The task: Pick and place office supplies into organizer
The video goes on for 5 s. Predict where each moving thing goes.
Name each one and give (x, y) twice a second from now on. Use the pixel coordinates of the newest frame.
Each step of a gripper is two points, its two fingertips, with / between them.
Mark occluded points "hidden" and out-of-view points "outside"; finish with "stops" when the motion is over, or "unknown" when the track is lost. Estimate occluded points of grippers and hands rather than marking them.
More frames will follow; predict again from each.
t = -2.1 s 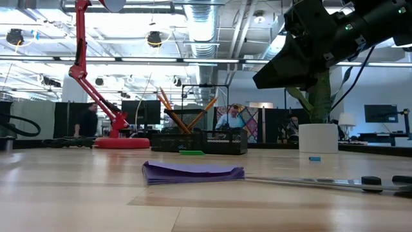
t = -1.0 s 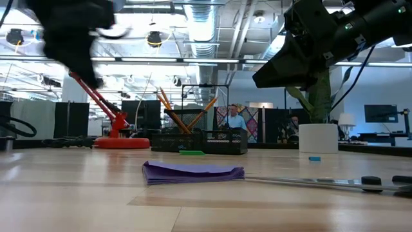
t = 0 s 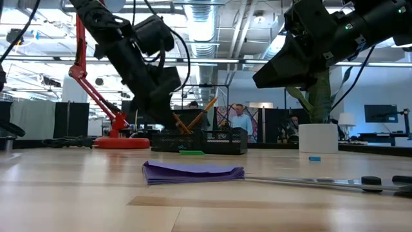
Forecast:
robot's left gripper: (173, 128)/(174, 127) (175, 131)/(178, 131) (175, 130)/(181, 129) (171, 102)/(176, 100) (165, 53)/(170, 49) stops
robot's right gripper: (253, 80)/(256, 86) (253, 80)/(255, 85) (253, 79)/(256, 84) (265, 82)/(266, 88) (368, 110)/(364, 116) outside outside outside outside outside outside

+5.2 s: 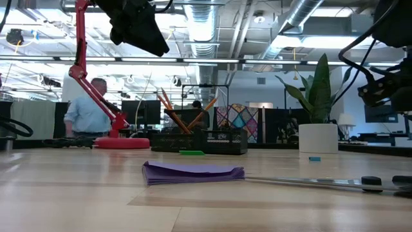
robot's left gripper: (163, 54)/(168, 51) (163, 54)/(167, 51) (163, 54)/(167, 51) (163, 55)/(167, 51) (163, 55)/(167, 51) (163, 55)/(167, 51) (163, 55)/(167, 52) (163, 55)/(167, 52) (158, 61)/(161, 58) (154, 69)/(157, 66) (154, 68)/(157, 66)
robot's right gripper: outside outside outside outside outside outside (399, 163)/(397, 161) (406, 141)/outside (403, 158)/outside (409, 163)/outside (395, 163)/outside

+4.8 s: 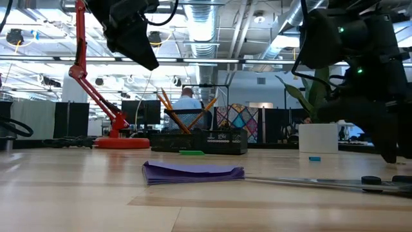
small blue eraser: (315, 159) (315, 159) (315, 159) (315, 159) (315, 159) (315, 159) (315, 159) (312, 158) (303, 158) stops
small beige eraser: (400, 163) (400, 163) (398, 163) (397, 162) (394, 160) (386, 160) (378, 160) (360, 160) (313, 161) stops
robot's left gripper: (154, 68)/(157, 66) (154, 69)/(156, 67) (149, 72)/(150, 71) (148, 73)/(149, 72) (148, 73)/(149, 72) (148, 73)/(149, 72) (148, 73)/(149, 72) (148, 73)/(149, 72) (147, 73)/(149, 72) (180, 92)/(180, 88) (287, 111)/(292, 109)
robot's right gripper: (395, 163)/outside (398, 164)/outside (386, 162)/(408, 160) (390, 165)/outside (387, 168)/(409, 167) (384, 165)/(399, 164) (385, 166)/(400, 166) (354, 158)/(360, 159) (342, 146)/(349, 145) (297, 103)/(303, 104) (308, 79)/(314, 81)

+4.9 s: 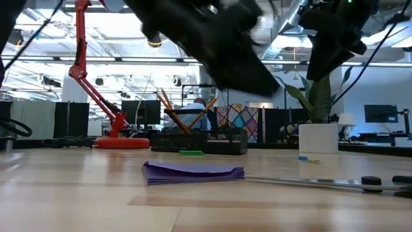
small beige eraser: (313, 161) (313, 161) (313, 161) (313, 161) (313, 161) (311, 161) (310, 162) (307, 162) (302, 161) hidden hidden
robot's left gripper: (273, 92)/(277, 87) (303, 127)/(316, 130) (308, 154)/(323, 158) (306, 153)/(322, 157) (309, 164)/(324, 167) (305, 172)/(310, 173) (302, 165)/(304, 166) (298, 166)/(301, 167) (293, 156)/(293, 156) (220, 108)/(220, 108) (179, 107)/(179, 107)
robot's right gripper: (308, 80)/(314, 81) (309, 80)/(314, 82) (307, 79)/(312, 81) (312, 80)/(319, 79) (315, 80)/(323, 78) (316, 80)/(323, 79) (316, 80)/(323, 79) (316, 80)/(323, 79) (316, 80)/(323, 79) (324, 79)/(331, 78) (335, 71)/(342, 72)

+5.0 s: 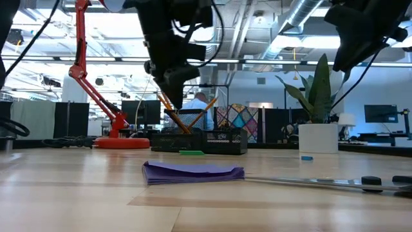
robot's left gripper: (179, 107)/(179, 107) (173, 122)/(173, 122) (170, 127)/(172, 127) (172, 126)/(175, 126) (173, 103)/(176, 103) (198, 72)/(199, 68) (263, 99)/(269, 89) (304, 147)/(319, 144) (297, 153)/(313, 153) (296, 160)/(312, 160) (290, 165)/(297, 166)
robot's right gripper: (335, 71)/(342, 72) (331, 72)/(339, 72) (328, 72)/(336, 73) (325, 82)/(331, 83) (319, 122)/(324, 120) (317, 120)/(322, 119) (314, 58)/(319, 62) (315, 56)/(320, 59) stops

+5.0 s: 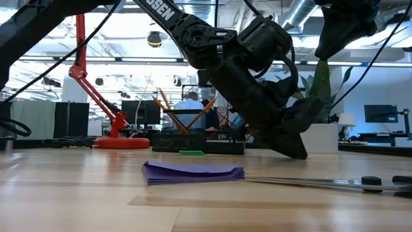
robot's left gripper: (290, 165)/(297, 166) (292, 159)/(294, 160) (246, 106)/(248, 106) (171, 85)/(172, 86) (170, 122)/(171, 123) (170, 126)/(171, 127) (168, 127)/(171, 129) (167, 128)/(172, 131) (167, 127)/(173, 131) (170, 128)/(171, 128) (169, 127)/(177, 131)
robot's right gripper: (317, 57)/(322, 60) (317, 58)/(322, 60) (319, 61)/(324, 64) (323, 73)/(329, 75) (320, 71)/(326, 73) (319, 71)/(325, 73) (316, 69)/(322, 72) stops

